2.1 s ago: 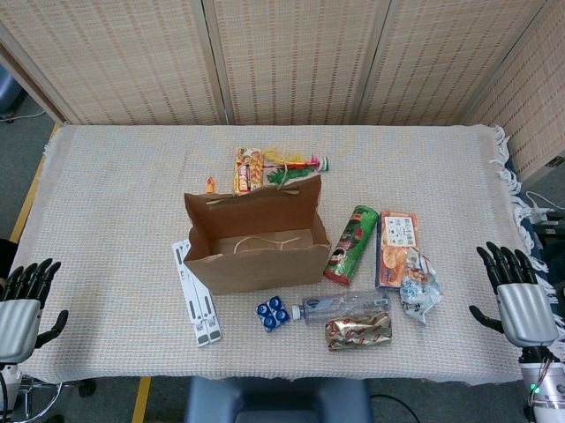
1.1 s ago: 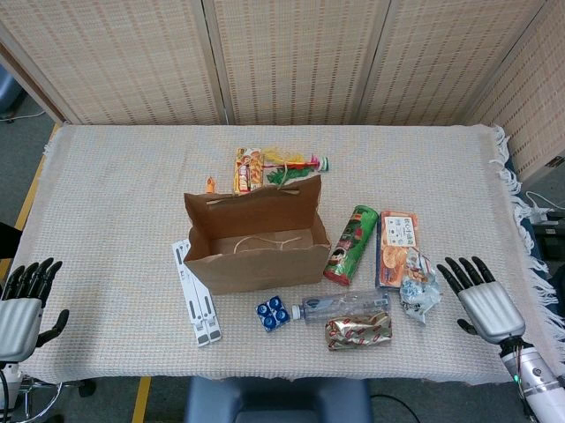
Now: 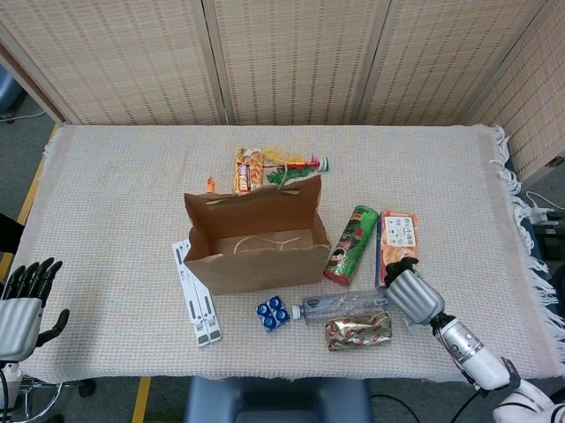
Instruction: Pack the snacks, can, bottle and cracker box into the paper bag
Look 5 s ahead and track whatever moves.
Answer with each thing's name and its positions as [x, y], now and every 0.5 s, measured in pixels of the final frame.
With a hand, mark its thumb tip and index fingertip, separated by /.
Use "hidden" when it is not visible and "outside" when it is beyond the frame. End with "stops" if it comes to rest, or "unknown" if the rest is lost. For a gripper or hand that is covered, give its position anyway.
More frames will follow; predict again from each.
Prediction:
pale blue snack pouch: [408, 293] [424, 254] [362, 211] [303, 195] [295, 208] [283, 239] [274, 243] stops
green chip can: [351, 245] [351, 245] [351, 245] [351, 245] [351, 245] [351, 245] [351, 245] [351, 245] [352, 245] [358, 239] [368, 225]
right robot hand: [393, 284]/[387, 277] [419, 256]/[409, 239] [356, 214]/[340, 200] [296, 189]/[273, 180] [297, 188]/[265, 172] [319, 201]/[281, 162] [377, 223]/[346, 175] [373, 247]/[353, 210] [354, 251]/[333, 221] [356, 248]/[337, 220] [365, 236]/[351, 212]

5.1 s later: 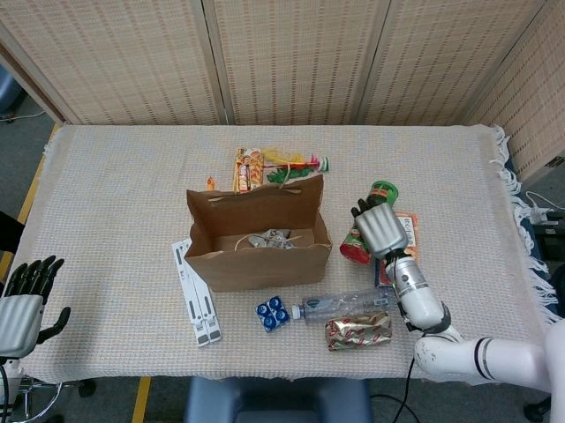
green chip can: [369, 223] [389, 160] [303, 160] [282, 176] [249, 216] [235, 249] [243, 252] [234, 252] stops
right robot hand: [366, 234]/[353, 211] [392, 180]/[368, 157] [316, 182]/[276, 167] [305, 202]/[257, 180] [308, 199]/[243, 180] [318, 211]/[263, 181] [368, 250]/[339, 200] [401, 292]/[374, 242] [374, 321]/[345, 288] [359, 326]/[332, 288] [358, 331]/[332, 289]

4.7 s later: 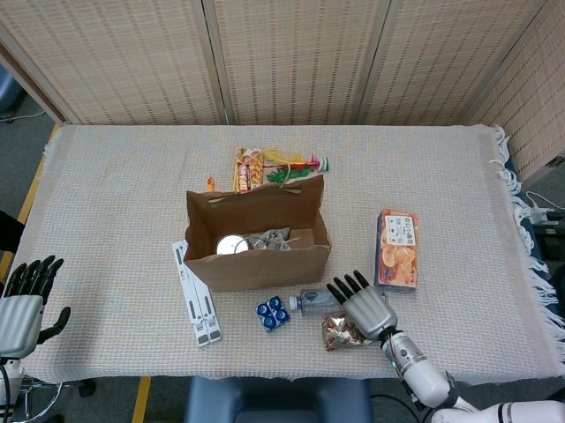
clear plastic bottle: [339, 300] [345, 304] [362, 286] [363, 252] [319, 207] [269, 189] [258, 197] [261, 221] [262, 237] stops
gold and red foil snack pack: [355, 331] [356, 334] [363, 311] [359, 279] [316, 240] [272, 222] [267, 226] hidden [284, 242] stops
right robot hand: [355, 326]/[328, 286] [360, 334]/[335, 291] [374, 317]/[355, 270] [380, 291]/[356, 231] [339, 251]/[310, 185] [291, 230]/[256, 167] [278, 231]/[237, 180] [274, 234]/[224, 187] [303, 227]/[260, 167] [400, 243]/[366, 180] [413, 262]/[391, 217]

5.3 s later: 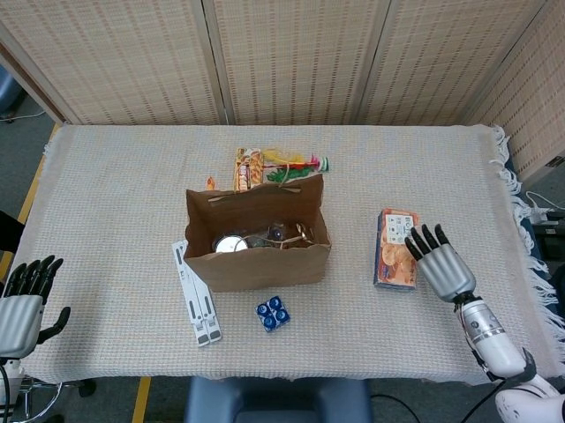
orange and blue cracker box: [396, 249] [396, 249] [396, 249] [395, 249] [391, 251] [388, 250] [378, 243] [378, 243] [378, 243] [386, 238] [392, 186]
right robot hand: [420, 274]/[406, 239] [400, 273]/[382, 237] [402, 274]/[381, 238] [400, 278]/[380, 237] [393, 282]/[372, 245] [384, 278]/[363, 240] [366, 272]/[346, 236] [386, 267]/[365, 236] [373, 259]/[352, 226] [384, 256]/[362, 226] [391, 225]/[367, 177]

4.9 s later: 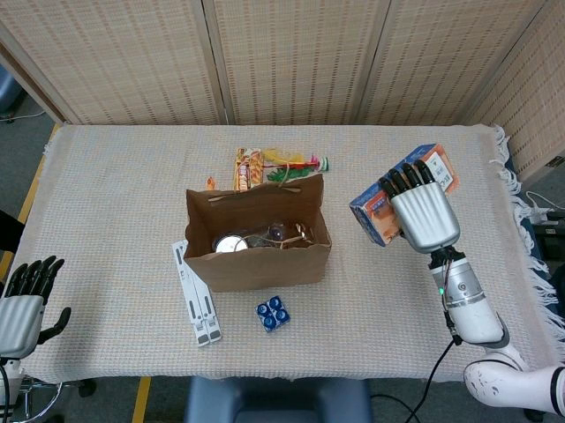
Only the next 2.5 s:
green chip can: [234, 252] [234, 252] [234, 252] [229, 253] [221, 256] [222, 257]
orange and blue cracker box: [403, 194] [345, 157] [283, 167] [271, 189] [246, 215] [245, 217]
right robot hand: [403, 233]/[381, 182] [345, 196]/[307, 160] [298, 204]/[242, 178] [299, 211]/[226, 186] [319, 224]/[262, 187] [355, 238]/[322, 185]

